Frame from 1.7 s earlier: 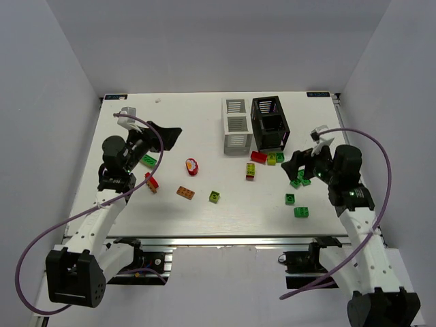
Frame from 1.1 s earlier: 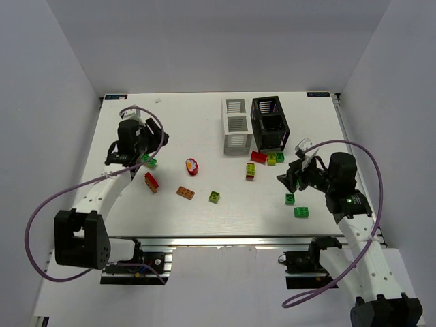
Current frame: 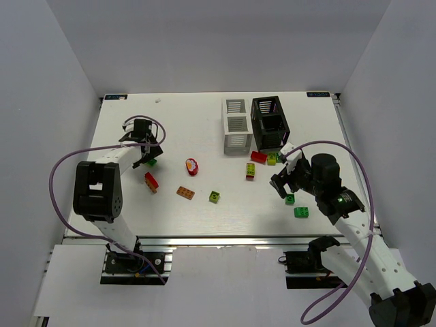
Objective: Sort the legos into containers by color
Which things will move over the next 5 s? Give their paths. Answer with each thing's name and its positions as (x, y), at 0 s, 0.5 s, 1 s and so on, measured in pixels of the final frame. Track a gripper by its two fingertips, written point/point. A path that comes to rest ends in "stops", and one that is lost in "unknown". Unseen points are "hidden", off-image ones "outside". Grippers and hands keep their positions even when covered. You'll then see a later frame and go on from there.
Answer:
long green brick: (149, 161) (149, 161) (149, 161) (166, 164) (191, 168) (215, 172) (226, 175) (227, 177) (228, 178) (227, 176) (222, 171)
long lime brick: (148, 163) (148, 163) (148, 163) (167, 165) (194, 168) (221, 171) (234, 173) (234, 175) (234, 177) (235, 176) (236, 173)
robot's left gripper: (138, 163)/(155, 155) (141, 163)/(154, 156) (144, 163)/(154, 157) (147, 162)/(154, 158) (153, 159)/(160, 156) (198, 143)/(203, 143) (226, 172)/(226, 177) (228, 175)/(228, 181) stops
robot's right gripper: (270, 182)/(285, 165) (270, 182)/(285, 165) (270, 182)/(285, 165) (270, 182)/(285, 165) (269, 182)/(284, 166) (251, 188)/(259, 170) (242, 180)/(240, 160) (240, 181)/(238, 162) (234, 180)/(233, 166) (233, 177)/(232, 170) (234, 177)/(234, 170)

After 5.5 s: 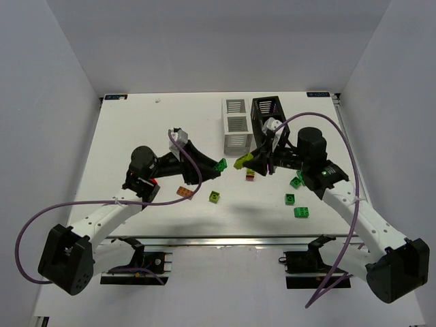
long green brick: (219, 166) (211, 151) (202, 144) (201, 143) (215, 133) (241, 114) (240, 127) (237, 139) stops
long lime brick: (243, 161) (244, 114) (234, 96) (234, 104) hidden hidden hidden hidden hidden hidden hidden
robot's left gripper: (220, 165)/(221, 172) (207, 147)/(212, 152) (200, 145)/(205, 148) (199, 144)/(204, 147) (202, 145)/(207, 148) (230, 127)/(236, 129) (239, 120)/(245, 121) (233, 118)/(244, 119) (228, 115)/(228, 115) (193, 133)/(211, 136) (180, 135)/(198, 139)
robot's right gripper: (243, 162)/(247, 156) (247, 104)/(253, 99) (234, 99)/(239, 96) (233, 105)/(244, 98) (251, 108)/(251, 107) (265, 161)/(267, 158) (273, 164)/(276, 160) (273, 164)/(277, 160) (271, 162)/(275, 157) (258, 168)/(274, 159) (254, 165)/(272, 160)

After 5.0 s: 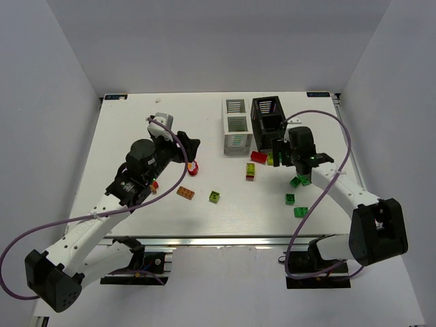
long green brick: (304, 177) (304, 177) (304, 177) (304, 177) (302, 174) (278, 138) (249, 116) (235, 113) (236, 122) (237, 131) (237, 131)
robot's right gripper: (275, 158)/(293, 155) (295, 175)/(312, 169) (304, 179)/(320, 173) (299, 181)/(313, 175) (300, 178)/(306, 175) (279, 135)/(284, 130) (240, 115)/(244, 110) (233, 118)/(238, 113) (232, 120)/(241, 111) (250, 141)/(261, 132) (284, 173)/(300, 165)

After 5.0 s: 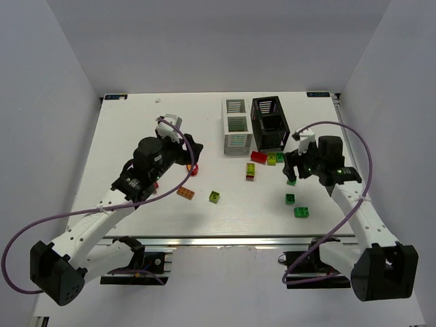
robot's left gripper: (185, 140)/(202, 145) (187, 141)/(204, 147) (225, 168)/(237, 174) (270, 187)/(278, 202) (279, 190)/(284, 207) (286, 190)/(289, 204) (289, 193)/(291, 200) (265, 165)/(269, 171) (234, 106)/(241, 109) (233, 114)/(240, 116) (231, 118)/(238, 121)
robot's right gripper: (283, 170)/(299, 162) (285, 184)/(300, 180) (311, 160)/(311, 160) (313, 165)/(323, 160) (312, 167)/(322, 163) (313, 169)/(323, 164) (313, 171)/(323, 166) (313, 171)/(323, 166) stops

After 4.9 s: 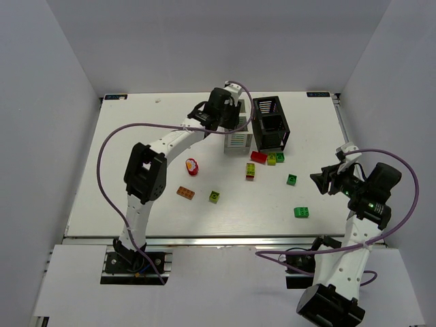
small square green brick: (292, 180) (292, 180) (292, 180) (292, 180) (292, 180) (291, 180) (291, 179) (291, 179) (288, 177) (265, 159) (236, 137)
robot's left gripper: (231, 120)/(238, 122) (231, 122)/(240, 125) (229, 118)/(231, 118) (196, 133)/(211, 139) (190, 132)/(206, 137) (189, 131)/(205, 136) (189, 130)/(205, 135) (189, 130)/(205, 135) (188, 131)/(204, 136) (186, 129)/(203, 135) (182, 129)/(200, 135)
robot's right gripper: (311, 174)/(321, 168) (311, 174)/(321, 168) (306, 177)/(320, 168) (283, 177)/(298, 169) (288, 170)/(305, 170) (284, 171)/(299, 173) (285, 175)/(297, 176) (287, 177)/(295, 178) (284, 174)/(292, 174) (264, 167)/(269, 164) (223, 127)/(227, 121)

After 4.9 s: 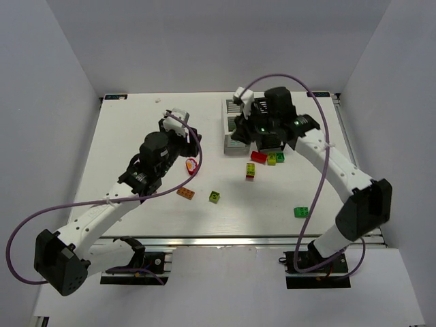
small square green brick: (236, 137) hidden (236, 119) hidden hidden (238, 129) stops
wide green brick: (301, 212) (301, 212) (301, 212) (301, 212) (301, 212) (301, 212) (301, 212) hidden (270, 173) (249, 148) (239, 125)
robot's right gripper: (232, 137)/(236, 131) (220, 124)/(225, 119) (233, 120)/(238, 115) (232, 124)/(242, 117) (260, 174)/(262, 154) (291, 202)/(293, 181) (298, 218)/(298, 197) (300, 213)/(299, 205) (276, 182)/(277, 174) (236, 133)/(240, 127) (232, 120)/(237, 115)

